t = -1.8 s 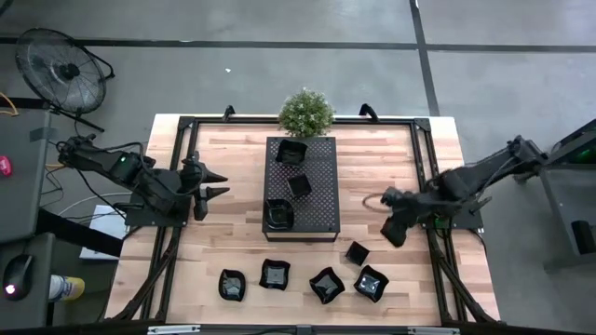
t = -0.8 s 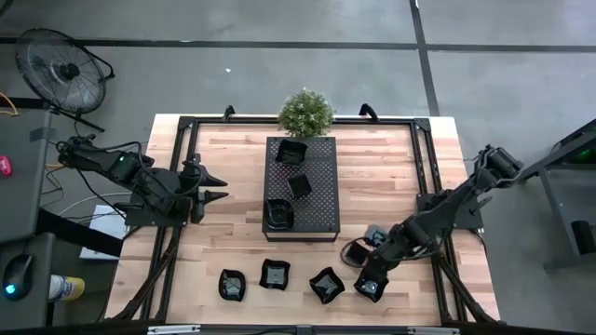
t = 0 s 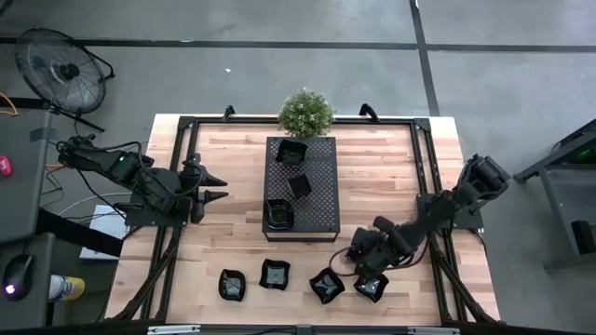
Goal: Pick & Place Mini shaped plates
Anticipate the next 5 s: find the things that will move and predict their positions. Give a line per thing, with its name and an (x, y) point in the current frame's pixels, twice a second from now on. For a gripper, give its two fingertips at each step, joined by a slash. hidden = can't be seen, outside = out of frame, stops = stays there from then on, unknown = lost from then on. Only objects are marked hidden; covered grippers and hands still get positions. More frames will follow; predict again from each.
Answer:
small black square dish: (357, 253) (358, 253) (359, 253) (359, 252) (359, 252) (359, 252) (361, 250) (369, 243) (368, 226) (354, 200) (323, 192)
robot's right gripper: (361, 251)/(364, 245) (365, 256)/(368, 250) (367, 256)/(370, 250) (366, 253)/(369, 247) (366, 253)/(369, 247) (366, 253)/(367, 250) (367, 250)/(368, 250) (377, 244)/(377, 244) (380, 225)/(380, 225) (364, 200)/(364, 200) (334, 192)/(334, 192)

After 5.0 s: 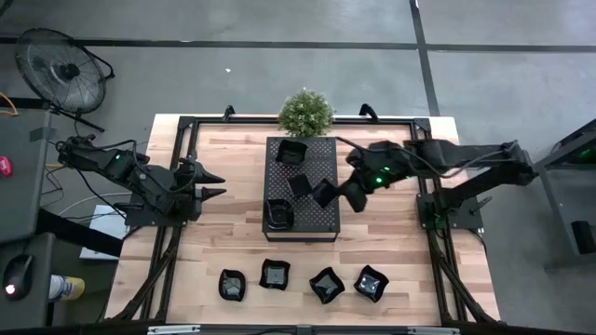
small black square dish: (324, 193) (304, 180) (302, 181) (300, 181) (300, 181) (299, 181) (299, 186) stops
robot's right gripper: (335, 192)/(335, 192) (317, 181)/(317, 181) (307, 182)/(307, 182) (308, 181)/(308, 181) (308, 181)/(308, 181) (305, 181)/(305, 181) (306, 187)/(306, 187) (308, 187)/(308, 187) (306, 186)/(308, 185) (314, 175)/(319, 173) (343, 180)/(348, 177)

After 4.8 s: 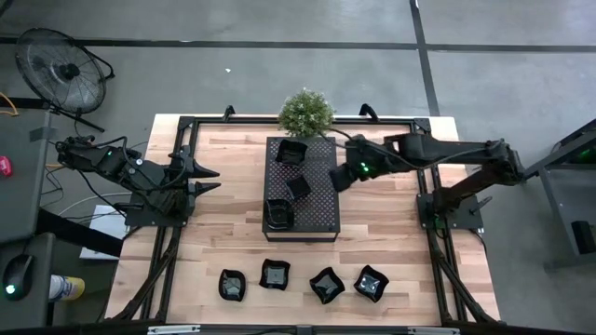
robot's right gripper: (336, 175)/(340, 172) (348, 202)/(352, 198) (367, 237)/(369, 234) (375, 267)/(377, 263) (378, 295)/(379, 290) (377, 283)/(378, 278) (374, 275)/(376, 270) stops

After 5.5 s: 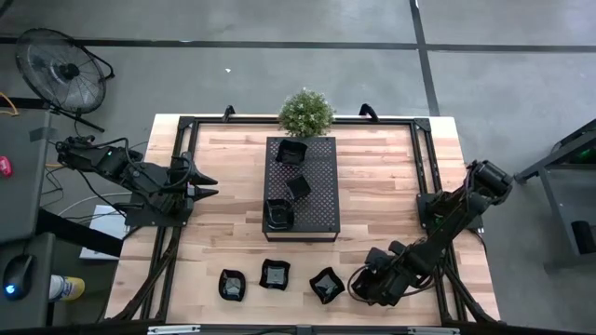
black wavy-edged dish: (369, 285) (370, 279) (370, 273) (371, 263) (373, 253) (367, 220) (352, 182) (315, 152) (293, 143) (292, 145) (289, 147)
robot's right gripper: (377, 277)/(377, 277) (383, 270)/(383, 270) (382, 265)/(382, 265) (384, 257)/(384, 257) (388, 247)/(388, 247) (385, 229)/(385, 229) (372, 180)/(372, 180) (327, 152)/(327, 152) (305, 149)/(305, 149) (308, 147)/(308, 147) (302, 152)/(302, 152)

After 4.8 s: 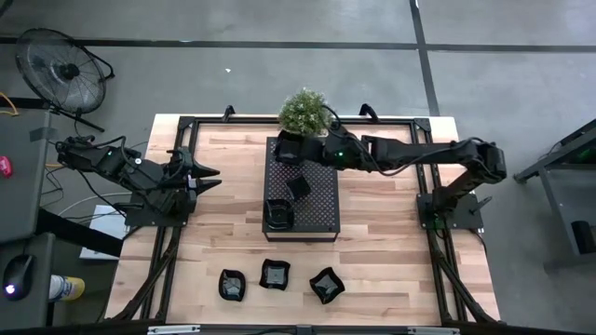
robot's right gripper: (303, 150)/(303, 150) (302, 151)/(302, 151) (302, 152)/(302, 152) (301, 151)/(302, 151) (299, 144)/(301, 144) (321, 151)/(322, 150) (331, 187)/(331, 186) (349, 239)/(349, 238) (356, 276)/(358, 271) (345, 295)/(349, 289) (338, 283)/(343, 278)

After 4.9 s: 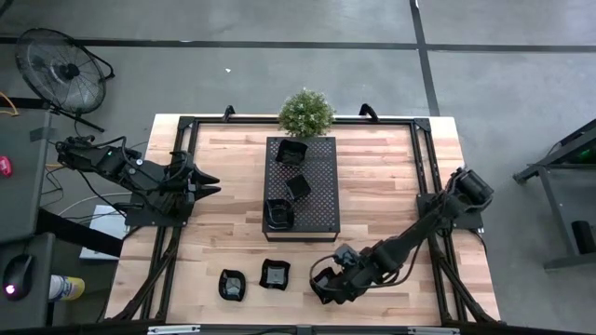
black wavy-edged dish: (327, 285) (327, 285) (327, 285) (327, 285) (326, 287) (324, 272) (321, 245) (312, 205) (301, 147) (286, 134) (289, 136)
robot's right gripper: (338, 284)/(343, 279) (337, 282)/(343, 277) (337, 283)/(342, 278) (336, 283)/(340, 279) (338, 284)/(338, 284) (339, 282)/(339, 282) (341, 255)/(341, 255) (326, 210)/(326, 210) (316, 151)/(316, 151) (294, 142)/(294, 142) (300, 144)/(300, 144)

